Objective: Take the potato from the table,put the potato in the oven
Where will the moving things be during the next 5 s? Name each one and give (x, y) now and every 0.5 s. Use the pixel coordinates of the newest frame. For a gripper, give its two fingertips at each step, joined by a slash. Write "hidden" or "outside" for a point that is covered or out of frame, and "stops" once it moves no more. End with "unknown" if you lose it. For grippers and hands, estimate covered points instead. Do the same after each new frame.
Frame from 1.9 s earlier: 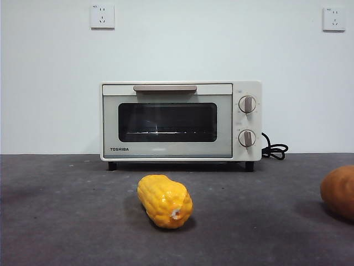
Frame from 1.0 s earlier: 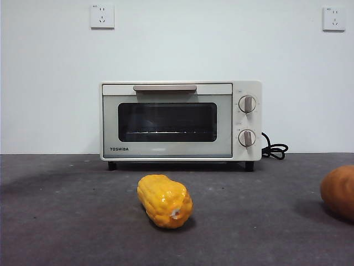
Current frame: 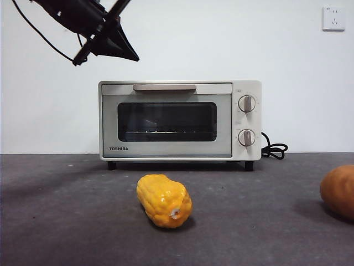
oven door with glass window: (167, 120) (167, 120) (167, 120) (167, 121) (165, 125) (164, 135) (163, 140) (163, 160) stops
left gripper: (137, 61)/(139, 59) (146, 76)/(148, 74) (147, 86)/(150, 85) (148, 89)/(151, 87) (144, 100)/(146, 99) (126, 124)/(129, 123) (117, 133)/(121, 132) (109, 132)/(113, 131) (122, 65)/(126, 64) outside outside

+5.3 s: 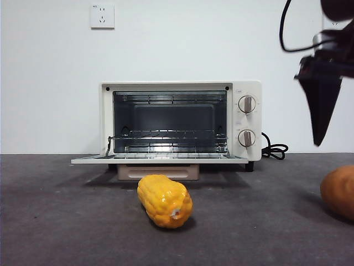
brown potato: (347, 193) (339, 171) (272, 108) (179, 85) (165, 115) (174, 118) (177, 119) (177, 121) (177, 121) (175, 123) (173, 123)
right gripper: (318, 146)/(353, 150) (307, 166)/(352, 173) (249, 100)/(293, 116) (163, 75)/(195, 98) (151, 110)/(179, 124) (160, 113)/(186, 125) (163, 115)/(189, 126) (163, 116)/(189, 127) (160, 116)/(192, 129) (168, 73)/(214, 89) (184, 16)/(236, 34)

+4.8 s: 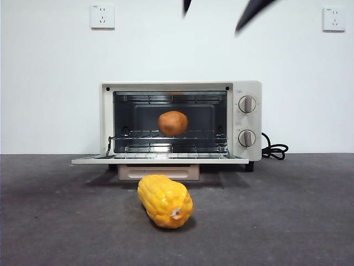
oven door with glass window: (163, 161) (163, 161) (163, 161) (163, 161) (163, 161) (163, 161) (163, 160) (164, 154) (165, 136) (167, 122) (168, 120)
left gripper: outside (40, 27)/(44, 24) (49, 126)/(53, 123) (58, 168)/(62, 164) (61, 169)/(65, 166) (66, 174)/(70, 171) (73, 177)/(76, 174) (79, 167)/(82, 164) (94, 140)/(97, 138) (109, 107)/(112, 105) (109, 99)/(111, 97)

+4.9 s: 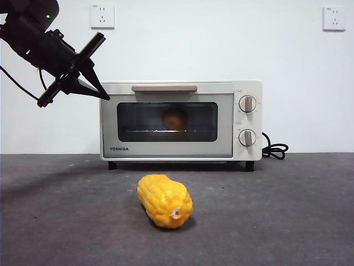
left gripper: (108, 100)/(110, 98) (111, 93)/(114, 91) (96, 47)/(98, 44) outside outside outside outside outside outside outside outside

